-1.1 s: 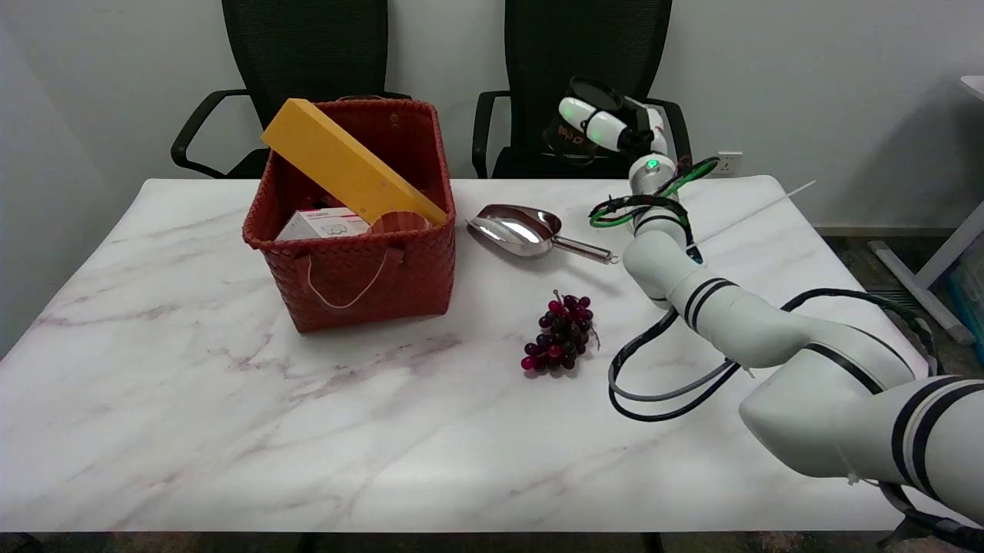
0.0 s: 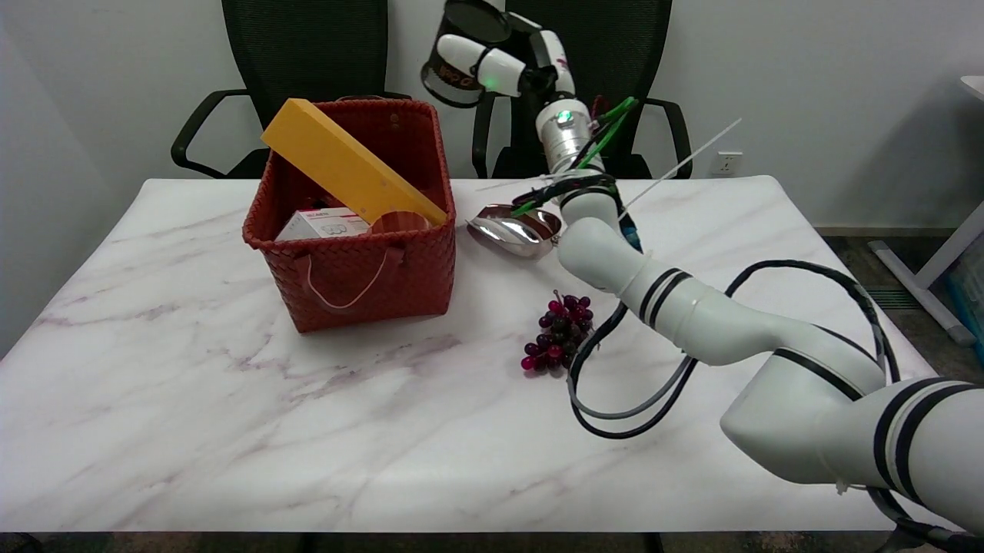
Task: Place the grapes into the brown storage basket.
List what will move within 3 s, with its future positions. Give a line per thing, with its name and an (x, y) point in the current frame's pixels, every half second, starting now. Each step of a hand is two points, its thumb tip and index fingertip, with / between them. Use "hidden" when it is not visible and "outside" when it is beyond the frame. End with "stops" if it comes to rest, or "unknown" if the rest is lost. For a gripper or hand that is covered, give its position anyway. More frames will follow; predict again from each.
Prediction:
black cup with gold lettering: (466, 52) (391, 81) (378, 126) (369, 162) (371, 178) (375, 196) (374, 197)
five-fingered robot hand: (441, 45)/(474, 15) (368, 76)/(399, 41) (357, 118)/(386, 85) (350, 154)/(378, 122) (352, 172)/(381, 140) (364, 178)/(415, 72) (418, 122)/(468, 21)

